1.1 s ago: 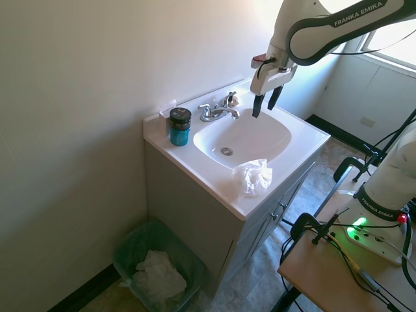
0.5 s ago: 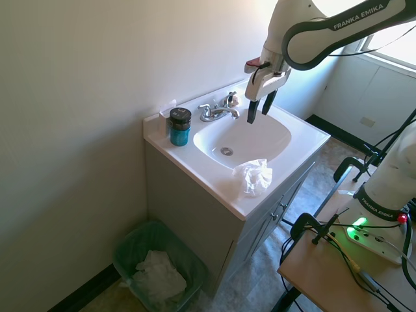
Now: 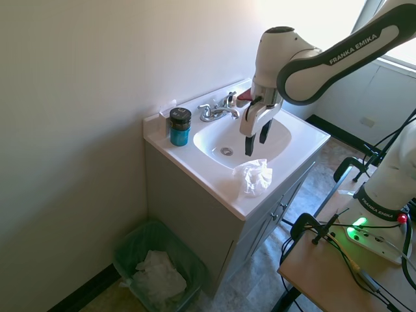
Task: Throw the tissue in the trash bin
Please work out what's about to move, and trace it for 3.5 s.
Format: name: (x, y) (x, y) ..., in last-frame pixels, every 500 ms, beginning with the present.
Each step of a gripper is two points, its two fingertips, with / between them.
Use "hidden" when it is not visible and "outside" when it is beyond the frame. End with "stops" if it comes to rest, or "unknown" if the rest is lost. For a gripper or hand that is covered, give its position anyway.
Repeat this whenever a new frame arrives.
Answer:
crumpled white tissue: (253, 177) (253, 178) (253, 182) (254, 182) (247, 176) (213, 176) (172, 182) (164, 196)
gripper: (262, 143)/(249, 155) (260, 163)/(248, 177) (257, 169)/(247, 183) (254, 173)/(248, 181) (246, 169)/(243, 172) (219, 154)/(219, 154) (171, 172)/(171, 172) (161, 188)/(161, 188)

